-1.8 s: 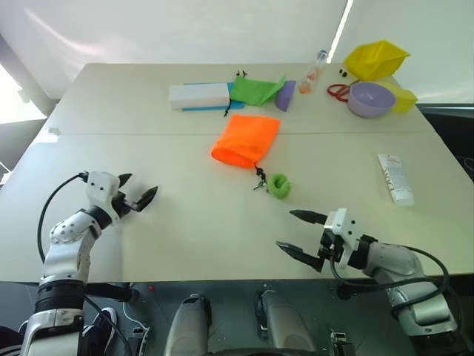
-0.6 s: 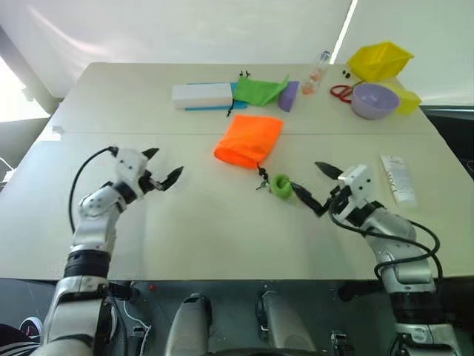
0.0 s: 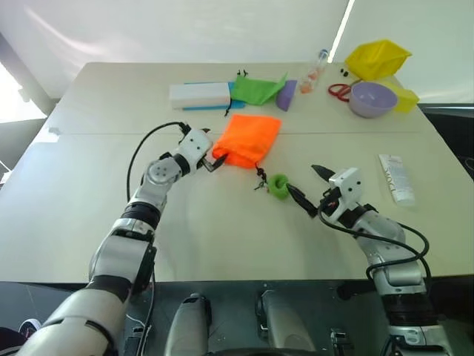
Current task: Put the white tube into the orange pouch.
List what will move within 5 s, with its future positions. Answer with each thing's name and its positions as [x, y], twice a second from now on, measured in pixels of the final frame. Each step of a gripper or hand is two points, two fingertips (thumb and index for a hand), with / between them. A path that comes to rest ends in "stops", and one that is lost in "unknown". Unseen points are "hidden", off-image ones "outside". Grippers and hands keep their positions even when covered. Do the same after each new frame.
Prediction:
orange drawstring pouch: [247, 141] [247, 141] [246, 142] [241, 148] [235, 153] [231, 157] stops
white tube: [397, 180] [397, 180] [397, 180] hidden hidden [397, 180] [397, 180] [396, 180] [370, 181] [307, 188] [252, 193]
left gripper: [210, 130]/[228, 154] [220, 145]/[223, 149] [218, 156]/[221, 159] [218, 163]/[220, 165] [218, 170]/[220, 172] [219, 175]/[221, 177] [220, 176]/[222, 178] [220, 176]/[222, 178] [219, 176]/[222, 178] [218, 175]/[220, 177] [216, 174]/[218, 176]
right gripper: [286, 183]/[310, 165] [287, 183]/[312, 165] [287, 182]/[313, 163] [303, 178]/[332, 161] [319, 175]/[350, 158] [355, 171]/[389, 159] [370, 182]/[397, 169] [385, 192]/[405, 178] [366, 197]/[384, 185] [308, 205]/[325, 193] [257, 211]/[273, 199]

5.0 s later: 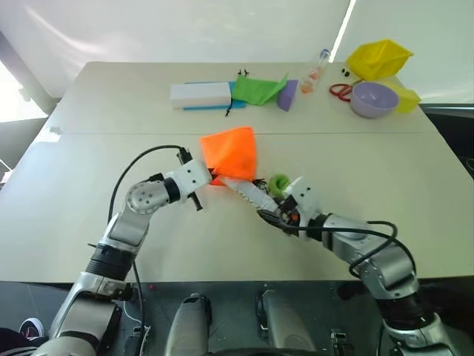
orange drawstring pouch: [230, 155] [229, 154] [227, 152] [226, 151] [218, 155] [210, 157] [206, 159] [206, 160] [207, 161] stops
white tube: [252, 193] [250, 190] [248, 187] [239, 174] hidden hidden hidden hidden hidden hidden hidden
left gripper: [216, 174]/[218, 176] [217, 174]/[220, 176] [218, 174]/[221, 176] [218, 175]/[221, 177] [218, 178]/[221, 180] [214, 180]/[217, 183] [210, 180]/[213, 183] [209, 182]/[211, 185] [208, 186]/[211, 188] [208, 189]/[210, 191] [203, 188]/[211, 202]
right gripper: [257, 211]/[273, 199] [254, 205]/[270, 195] [251, 200]/[267, 191] [241, 188]/[256, 179] [224, 188]/[236, 178] [212, 188]/[222, 176] [206, 187]/[215, 175] [210, 191]/[223, 173] [242, 187]/[259, 168] [262, 187]/[282, 168] [269, 185]/[282, 173]

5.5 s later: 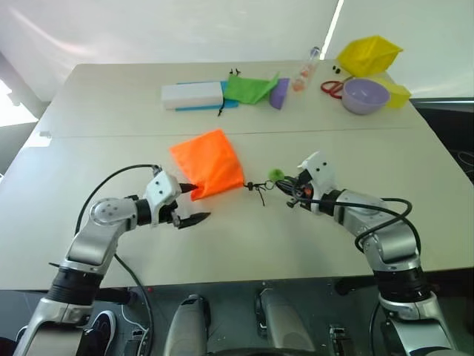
green fabric pull ring: [280, 180] [276, 181] [277, 181] [278, 180] [278, 180] [278, 180] [289, 174] [304, 167] [302, 170] [295, 177] [290, 181]
left gripper: [198, 187]/[211, 213] [233, 172]/[238, 197] [249, 174]/[250, 198] [255, 179]/[256, 201] [256, 182]/[257, 197] [257, 187]/[258, 192] [247, 188]/[247, 191] [235, 188]/[234, 192] [214, 176]/[217, 184] [194, 156]/[203, 172] [162, 148]/[179, 165]
right gripper: [276, 183]/[282, 177] [272, 184]/[279, 178] [272, 184]/[279, 178] [274, 183]/[281, 178] [273, 183]/[280, 178] [273, 183]/[279, 178] [284, 178]/[290, 173] [297, 172]/[303, 166] [296, 176]/[306, 165] [288, 186]/[306, 165] [279, 208]/[298, 179]
human hand: outside outside outside [467, 154]/[460, 157] [467, 151]/[461, 155] [470, 158]/[464, 162] [471, 164]/[467, 168] [473, 169]/[470, 173] outside outside outside

